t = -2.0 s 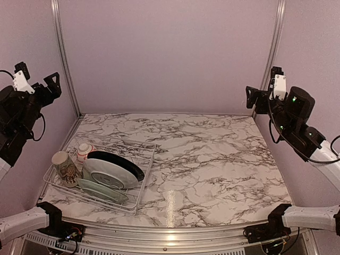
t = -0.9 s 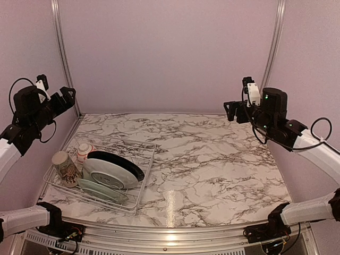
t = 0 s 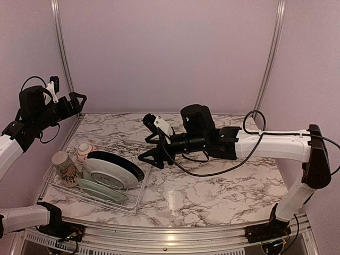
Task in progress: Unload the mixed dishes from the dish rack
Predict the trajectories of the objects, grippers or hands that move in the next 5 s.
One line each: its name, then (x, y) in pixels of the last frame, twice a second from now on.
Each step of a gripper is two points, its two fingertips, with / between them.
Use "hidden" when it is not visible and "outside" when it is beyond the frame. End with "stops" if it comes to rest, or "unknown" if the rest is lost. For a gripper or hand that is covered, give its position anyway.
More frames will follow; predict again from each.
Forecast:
black-rimmed plate: (115, 167) (115, 167) (115, 167) (115, 166) (115, 167) (117, 167) (116, 164) (114, 159) (123, 127) (171, 109) hidden
robot's right gripper: (139, 158)/(146, 142) (130, 168)/(134, 157) (127, 170)/(129, 162) (124, 171)/(125, 165) (123, 170)/(123, 169) (122, 169)/(122, 168) (121, 165)/(121, 165) (119, 159)/(119, 159) (127, 127)/(128, 127) (169, 111)/(170, 110) (208, 129)/(208, 129)

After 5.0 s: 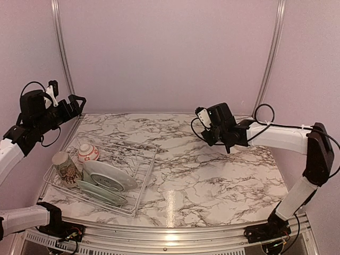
red and teal plate with white underside: (110, 176) (110, 176) (110, 176) (110, 176) (110, 176) (110, 176) (110, 176) (110, 176) (110, 175) (111, 174) (114, 169)
robot's left gripper: (69, 109)/(85, 100) (71, 112)/(86, 103) (72, 114)/(87, 105) (75, 115)/(90, 106) (79, 113)/(94, 105) (81, 107)/(97, 101) (78, 100)/(94, 96) (71, 103)/(87, 99) stops
robot's right gripper: (208, 130)/(209, 129) (211, 141)/(212, 141) (202, 151)/(211, 141) (187, 143)/(199, 135) (168, 143)/(179, 136) (131, 162)/(139, 148) (107, 177)/(112, 164) (108, 184)/(111, 176) (110, 181)/(110, 178) (110, 179)/(111, 176) (114, 172)/(115, 170)

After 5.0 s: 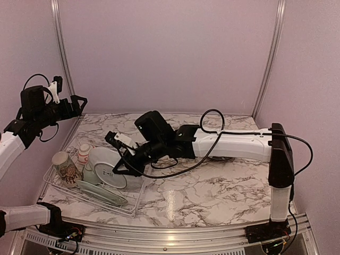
red and teal plate with white underside: (114, 168) (114, 151) (144, 114) (178, 108) hidden (218, 140) (219, 140) stops
robot's right gripper: (114, 171)/(115, 169) (115, 154)/(116, 152) (145, 117)/(147, 115) (197, 119)/(200, 117) (203, 137)/(204, 135) (210, 141)/(211, 140) (207, 144)/(213, 138) (201, 148)/(209, 141) (204, 143)/(204, 143) (198, 143)/(202, 140) (147, 147)/(153, 140)

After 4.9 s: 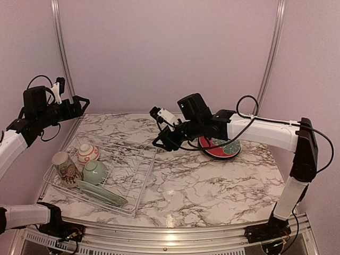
pale green plate: (102, 193) (102, 193) (102, 193) (102, 193) (102, 191) (102, 190) (103, 188) (107, 173) (120, 145) hidden (219, 137)
robot's right gripper: (154, 144)/(160, 136) (117, 169)/(121, 157) (104, 199)/(108, 182) (106, 201)/(108, 192) (106, 198)/(107, 197) (106, 196)/(107, 195) (108, 193)/(108, 192) (112, 182)/(112, 181) (136, 135)/(136, 135) (194, 122)/(194, 121) (212, 136)/(213, 136)

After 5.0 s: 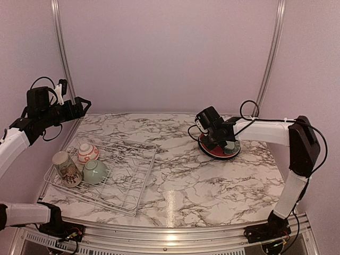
robot's left gripper: (75, 108)/(90, 103) (75, 108)/(90, 103) (75, 108)/(90, 103) (75, 108)/(90, 103) (76, 109)/(91, 104) (77, 112)/(93, 107) (82, 125)/(101, 121) (47, 146)/(69, 138) (51, 163)/(72, 156) stops
robot's right gripper: (212, 137)/(213, 137) (212, 142)/(214, 140) (209, 147)/(213, 143) (206, 149)/(215, 141) (199, 140)/(212, 131) (190, 129)/(205, 123) (188, 134)/(202, 128) (185, 136)/(201, 128) (181, 134)/(199, 126) (181, 132)/(199, 125) (180, 131)/(198, 124)

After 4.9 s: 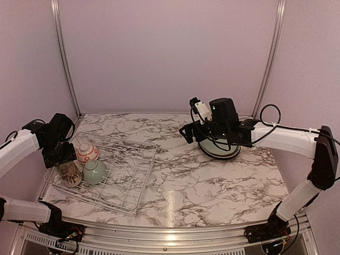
tall mug with coral pattern: (67, 169) (67, 159) (78, 134) (115, 106) (146, 93) (158, 94) (161, 97) (164, 102) (174, 114) (181, 126) (184, 129)
robot's left gripper: (54, 163)/(71, 158) (53, 155)/(71, 150) (57, 129)/(74, 121) (103, 105)/(108, 90) (139, 94)/(133, 77) (151, 102)/(143, 84) (152, 105)/(143, 86) (129, 108)/(127, 91) (90, 109)/(101, 96) (83, 119)/(97, 108) (83, 125)/(98, 115)
robot's right gripper: (180, 131)/(198, 124) (179, 131)/(197, 124) (176, 131)/(192, 124) (167, 124)/(179, 118) (161, 123)/(170, 118) (164, 112)/(168, 110) (168, 109)/(170, 108) (175, 115)/(177, 115) (185, 118)/(188, 118) (187, 133)/(190, 132) (191, 134)/(194, 134)

